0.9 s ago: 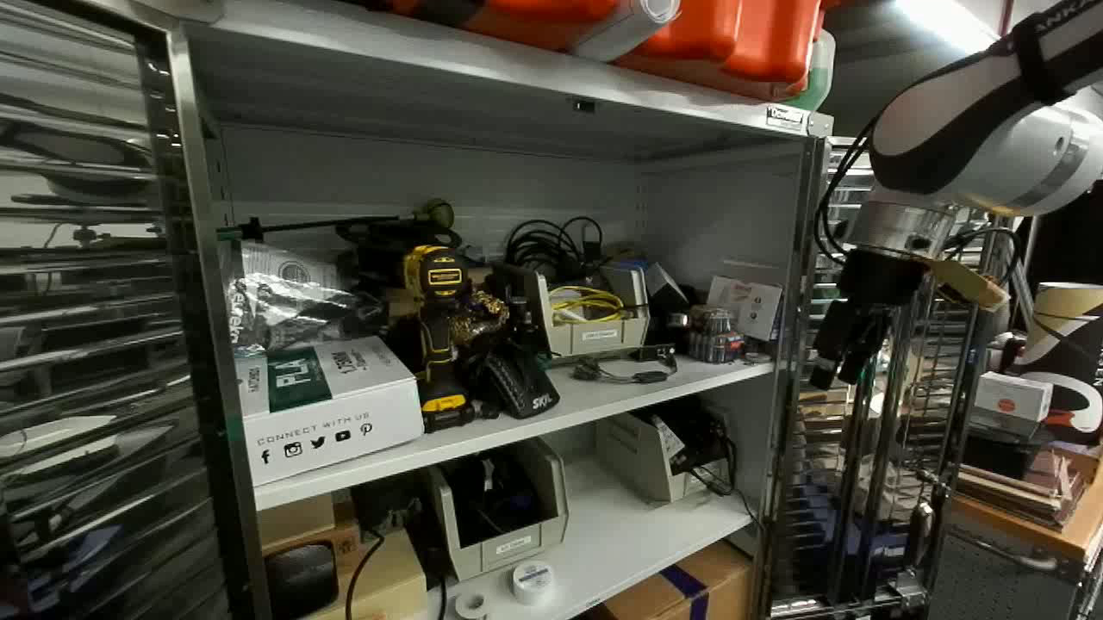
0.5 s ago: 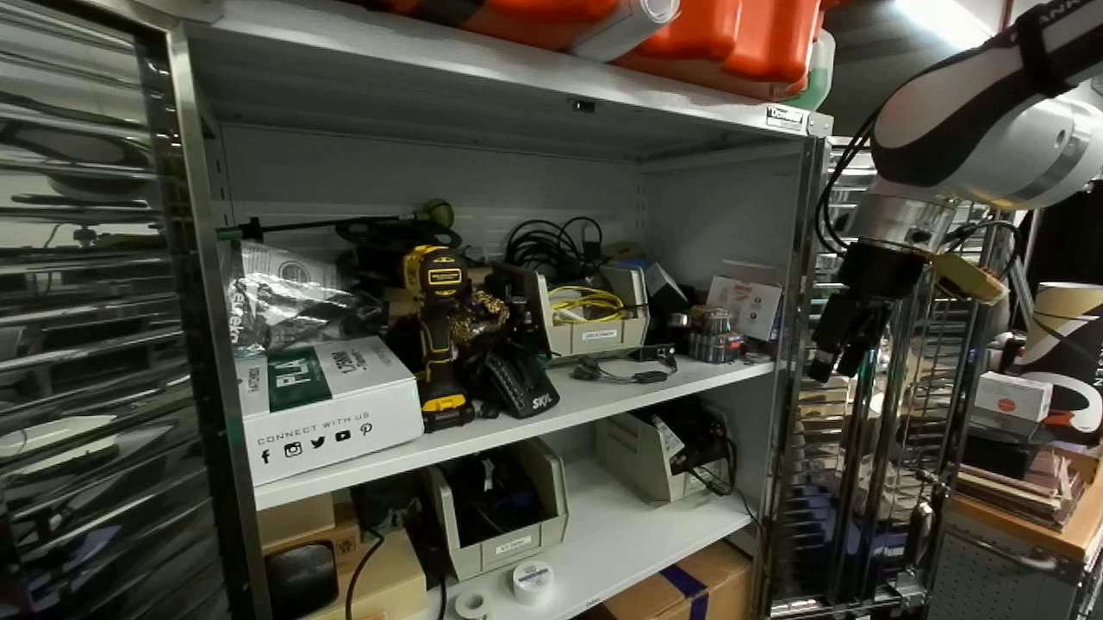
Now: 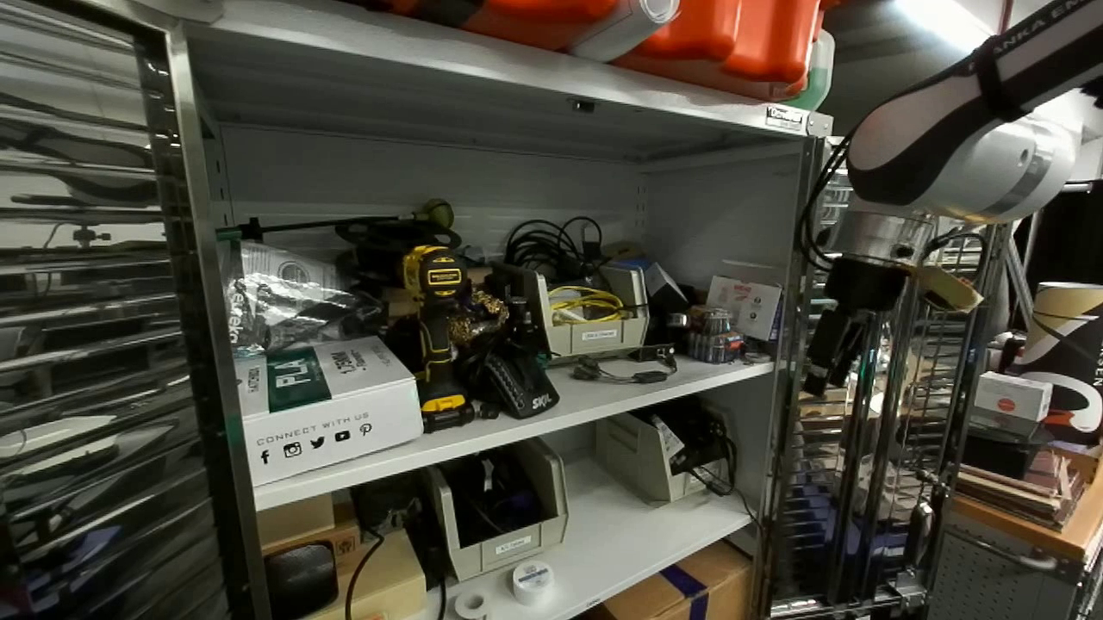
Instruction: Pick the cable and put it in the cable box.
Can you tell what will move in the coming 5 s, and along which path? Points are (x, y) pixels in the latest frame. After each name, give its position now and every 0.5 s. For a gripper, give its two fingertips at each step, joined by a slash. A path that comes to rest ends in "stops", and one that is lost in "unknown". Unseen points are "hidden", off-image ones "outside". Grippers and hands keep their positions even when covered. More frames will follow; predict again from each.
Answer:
gray and black cable: (624, 369) (624, 369) (624, 369) (624, 369) (624, 369) (624, 369) (623, 363) (623, 355) (622, 346) (625, 316) (598, 272)
gripper: (833, 387)/(814, 396) (766, 393)/(768, 413) (728, 377)/(751, 403) (683, 352)/(715, 379) (634, 356)/(670, 382) (637, 367)/(664, 384) (664, 377)/(680, 384) (667, 371)/(683, 378) (658, 334)/(672, 345) (673, 322)/(681, 338) (634, 291)/(633, 307)

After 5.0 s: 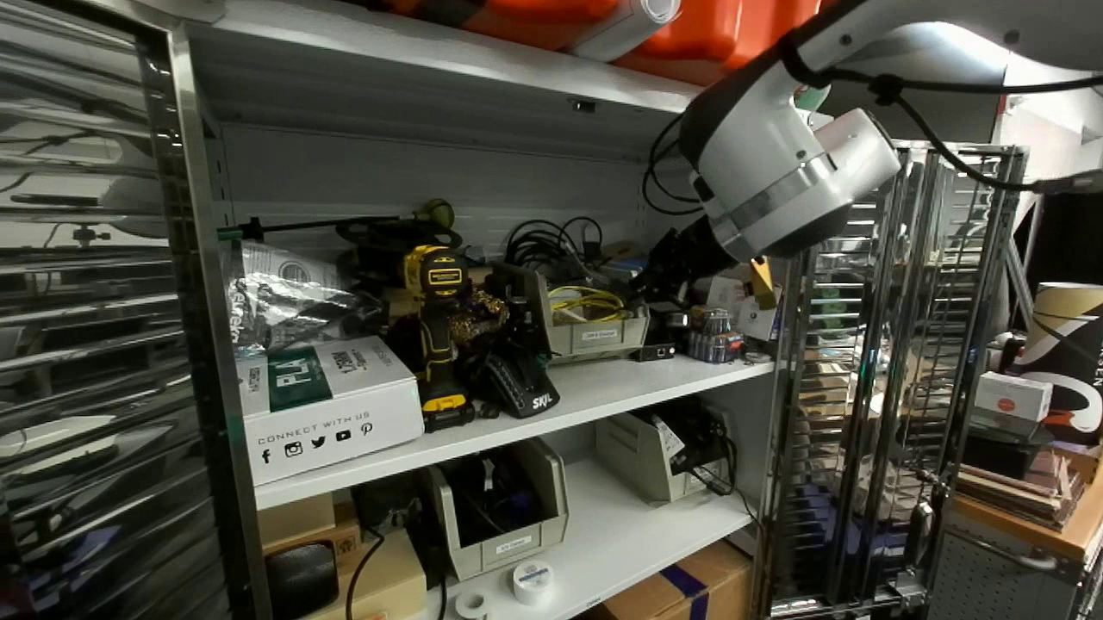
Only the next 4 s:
gray and black cable: (598, 272) (567, 240) (558, 237) (567, 264) (574, 288) stops
gripper: (634, 291)/(633, 307) (595, 243)/(590, 258) (594, 251)/(590, 266) (597, 248)/(593, 267) (608, 242)/(596, 281) (634, 301)/(625, 342) (683, 353)/(675, 399) (758, 493)/(764, 550) (793, 563)/outside

